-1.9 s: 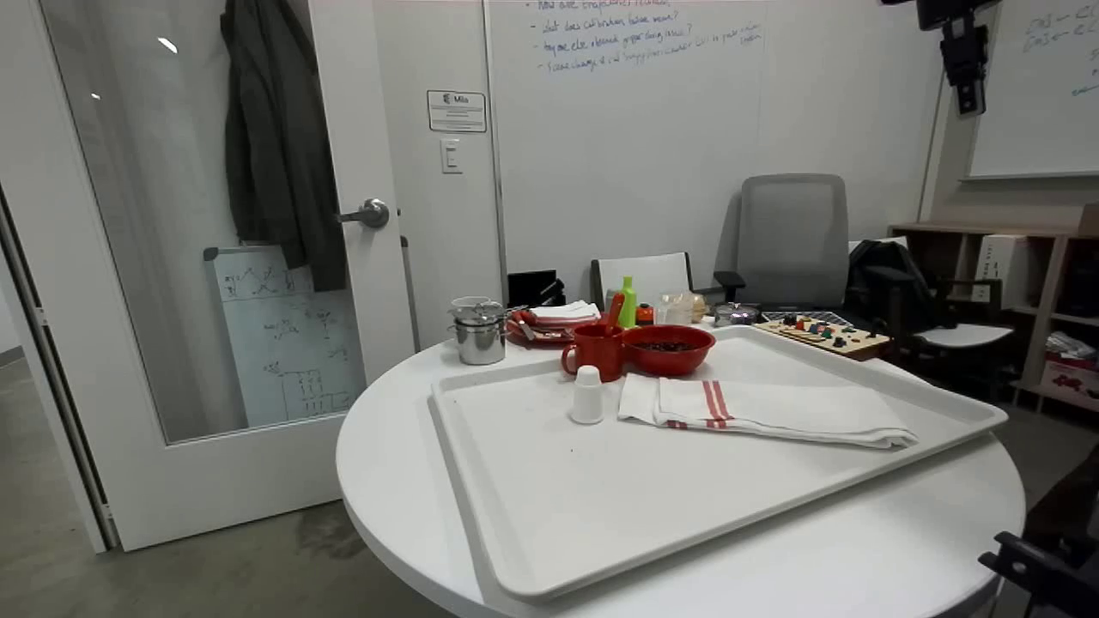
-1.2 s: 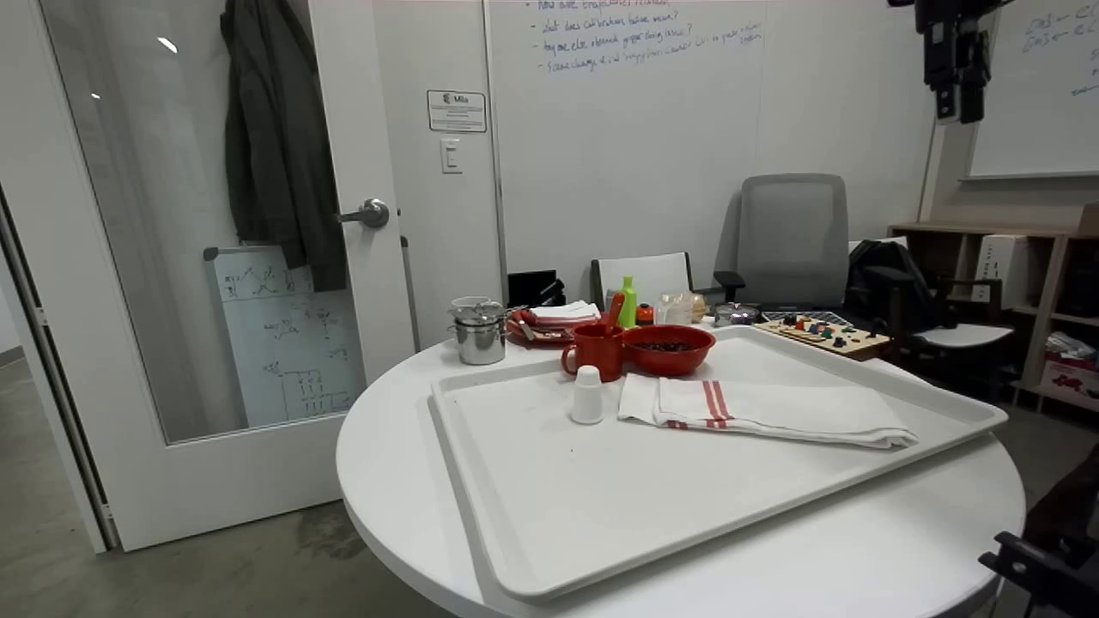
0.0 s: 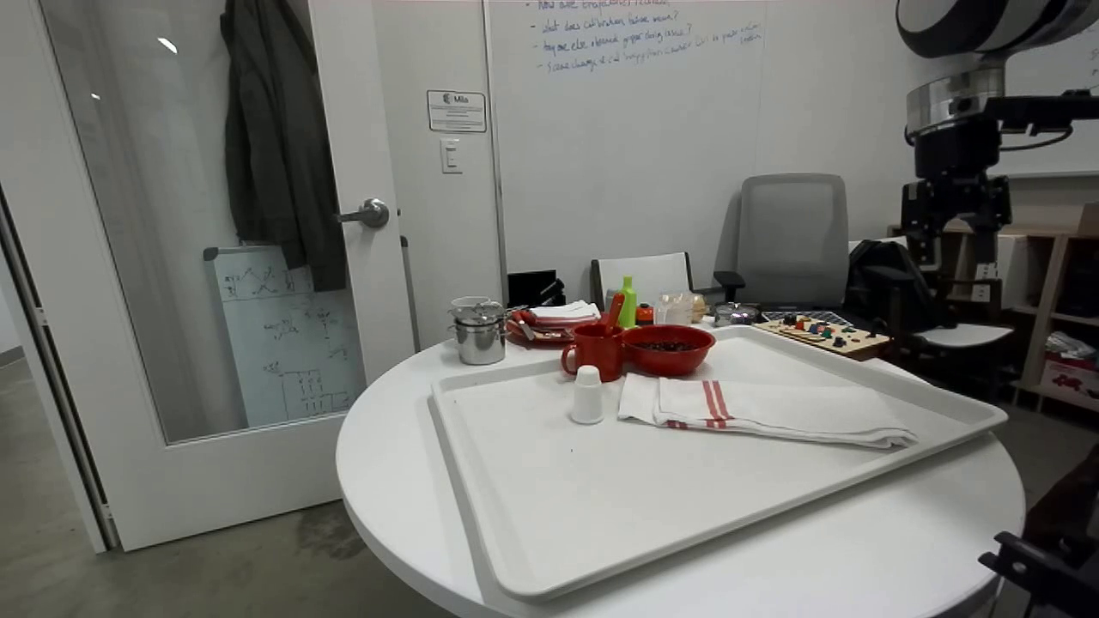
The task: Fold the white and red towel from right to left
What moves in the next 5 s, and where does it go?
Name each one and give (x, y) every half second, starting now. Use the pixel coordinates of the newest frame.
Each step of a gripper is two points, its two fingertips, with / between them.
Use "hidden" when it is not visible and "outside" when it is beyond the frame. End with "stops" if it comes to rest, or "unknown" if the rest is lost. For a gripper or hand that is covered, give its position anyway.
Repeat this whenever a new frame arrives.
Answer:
white towel with red stripes: (759, 410) (759, 410) (759, 410) (759, 410) (759, 410) (760, 410) (761, 410) (764, 409) (766, 408) (760, 397) (742, 391)
gripper: (982, 264)/(931, 271) (965, 317)/(919, 329) (933, 322)/(887, 335) (910, 323)/(857, 332) (888, 373)/(827, 371) (894, 415)/(831, 411) (880, 432)/(834, 426) (858, 433)/(849, 432) (858, 428)/(855, 427) (827, 380)/(824, 379) (781, 360)/(779, 360)

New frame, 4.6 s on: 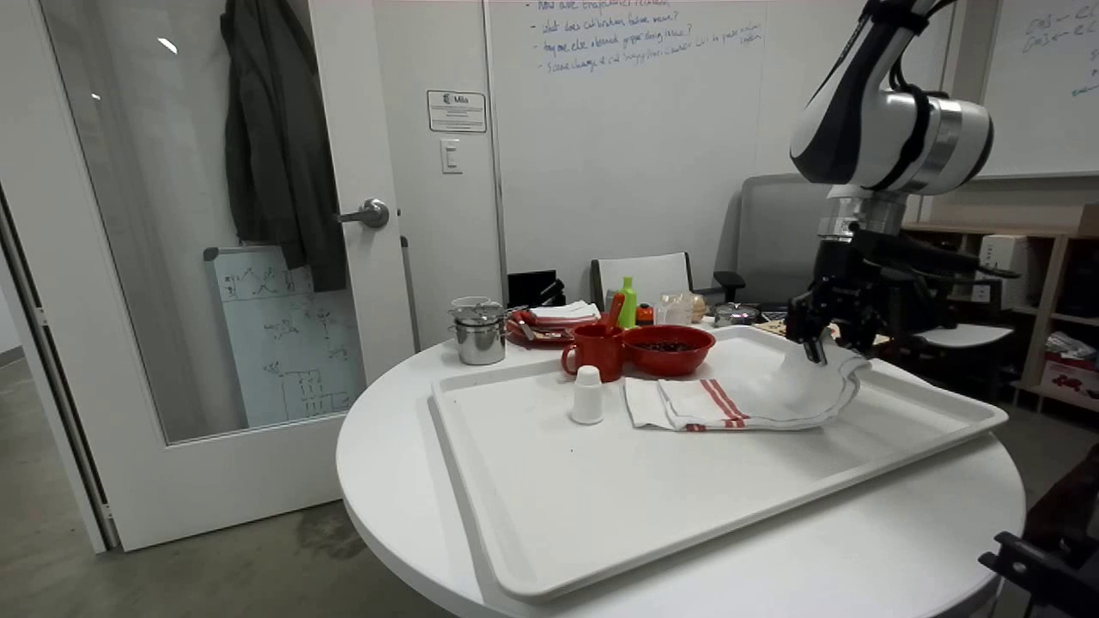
white towel with red stripes: (759, 395) (738, 390) (710, 382) (697, 392) (688, 397) stops
gripper: (818, 372)/(816, 372) (770, 356)/(768, 356) (707, 331)/(705, 331) (683, 367)/(681, 367) (673, 384)/(671, 384) (665, 374)/(660, 374) (661, 393)/(656, 393) (672, 392)/(647, 392) (688, 370)/(637, 369) (726, 342)/(676, 343) (787, 309)/(738, 309)

